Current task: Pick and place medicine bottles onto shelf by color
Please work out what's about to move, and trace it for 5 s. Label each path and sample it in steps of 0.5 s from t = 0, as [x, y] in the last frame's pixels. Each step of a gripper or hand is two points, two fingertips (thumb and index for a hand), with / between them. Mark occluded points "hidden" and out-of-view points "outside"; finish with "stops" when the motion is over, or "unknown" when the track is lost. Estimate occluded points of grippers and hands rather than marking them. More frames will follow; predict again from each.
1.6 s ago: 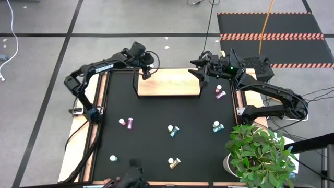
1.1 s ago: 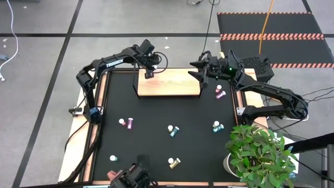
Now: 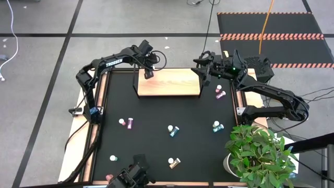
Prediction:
robot's left gripper: [153, 67]/[154, 70] [153, 67]/[154, 70] [151, 64]/[153, 70] [154, 62]/[156, 69] [165, 80]/[164, 87] [147, 98]/[149, 104] [119, 108]/[123, 112] [114, 116]/[118, 121] [154, 119]/[155, 125] [171, 122]/[172, 133] [171, 119]/[172, 130]
robot's right gripper: [191, 68]/[193, 61] [191, 68]/[193, 61] [191, 68]/[193, 61] [191, 76]/[190, 69] [192, 83]/[190, 78] [191, 104]/[187, 100] [183, 105]/[184, 101] [175, 113]/[177, 109] [179, 116]/[181, 112] [189, 105]/[191, 102] [189, 107]/[191, 103]

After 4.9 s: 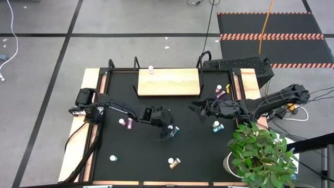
yellow bottle with white cap: [170, 128] [170, 128] [170, 128] [170, 128] [170, 128] [170, 128] [170, 128] [172, 119] [173, 95] [170, 79] [165, 72]
robot's left gripper: [172, 120]/[173, 130] [172, 123]/[172, 132] [170, 126]/[169, 134] [168, 126]/[168, 133] [171, 125]/[170, 132] [171, 124]/[171, 131] [172, 127]/[172, 130] [173, 119]/[173, 123] [179, 92]/[179, 96] [169, 63]/[171, 66] [163, 64]/[164, 68]
robot's right gripper: [189, 107]/[191, 103] [189, 108]/[191, 104] [189, 108]/[191, 104] [189, 109]/[191, 105] [189, 111]/[191, 106] [189, 111]/[191, 107] [189, 112]/[191, 107] [191, 110]/[193, 105] [197, 103]/[198, 97] [196, 91]/[198, 85] [194, 74]/[197, 70]

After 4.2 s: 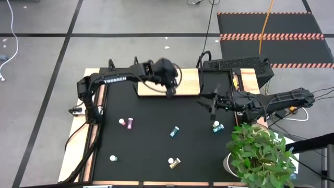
yellow bottle with white cap: [173, 84] [168, 76] [163, 69] stops
human hand: outside outside [122, 175]/[140, 168] [122, 176]/[140, 168] [122, 177]/[140, 168] [121, 176]/[139, 168] [122, 176]/[141, 165] [122, 178]/[144, 166] [135, 186]/[142, 179] outside outside
robot's left gripper: [176, 80]/[177, 84] [164, 62]/[166, 65] [163, 66]/[164, 69] [163, 66]/[164, 69] [163, 68]/[164, 71] [162, 67]/[163, 71] [162, 65]/[164, 71] [162, 65]/[164, 72] [164, 59]/[166, 67] [170, 87]/[175, 96] [178, 116]/[183, 123]
robot's right gripper: [197, 101]/[198, 95] [196, 79]/[199, 75] [195, 72]/[198, 69] [196, 70]/[199, 67] [196, 71]/[199, 67] [195, 71]/[198, 68] [195, 73]/[197, 70] [195, 74]/[197, 71] [201, 73]/[203, 69] [194, 96]/[194, 91] [191, 110]/[191, 107]

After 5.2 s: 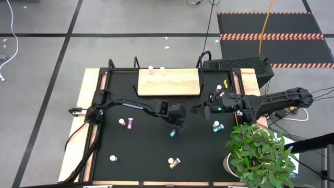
blue bottle with white cap: [174, 132] [174, 132] [173, 131] [173, 128] [173, 127] [173, 127] [172, 130] [171, 130] [171, 130] [172, 121] [178, 104]
robot's left gripper: [178, 120]/[183, 127] [175, 124]/[180, 131] [174, 125]/[177, 129] [175, 118]/[178, 120] [171, 106]/[174, 108] [172, 113]/[177, 116] [171, 123]/[177, 126] [169, 126]/[175, 128] [169, 126]/[173, 127] [171, 118]/[174, 119] [177, 100]/[179, 103]
robot's right gripper: [190, 111]/[192, 109] [194, 119]/[195, 117] [195, 121]/[196, 119] [197, 121]/[199, 118] [191, 131]/[195, 128] [191, 125]/[195, 122] [191, 120]/[193, 117] [191, 119]/[194, 117] [191, 120]/[194, 116] [189, 123]/[191, 119] [193, 110]/[194, 103]

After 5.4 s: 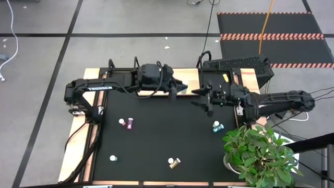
blue bottle with white cap: [184, 88] [187, 81] [190, 80] [190, 83] [190, 86] [190, 89] [189, 92] stops
robot's left gripper: [186, 84]/[188, 87] [190, 76]/[191, 80] [194, 80]/[194, 84] [195, 79]/[195, 83] [193, 78]/[194, 83] [187, 79]/[189, 91] [185, 81]/[187, 92] [187, 87]/[189, 97] [188, 87]/[189, 94] stops
robot's right gripper: [191, 100]/[191, 91] [192, 86]/[189, 79] [191, 88]/[189, 81] [189, 87]/[188, 83] [189, 87]/[188, 84] [187, 92]/[187, 89] [186, 96]/[186, 92] stops

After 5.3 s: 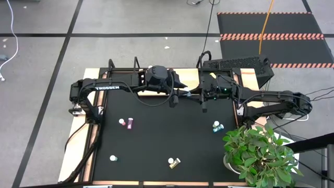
blue bottle with white cap: [188, 93] [186, 85] [178, 70] [175, 67] [174, 68] stops
robot's left gripper: [188, 88]/[188, 92] [186, 81]/[187, 86] [177, 64]/[178, 68] [177, 62]/[178, 66] [174, 65]/[175, 69] [174, 67]/[175, 71] [174, 68]/[175, 71] [174, 67]/[175, 72] [172, 59]/[175, 68] [167, 51]/[172, 58] [150, 93]/[155, 97]
robot's right gripper: [186, 97]/[186, 93] [187, 96]/[187, 90] [195, 86]/[198, 79] [197, 82]/[201, 76] [198, 79]/[202, 73] [198, 79]/[202, 73] [198, 79]/[202, 73] [198, 79]/[202, 73] [198, 79]/[202, 73] [196, 87]/[198, 81] [194, 96]/[193, 92]

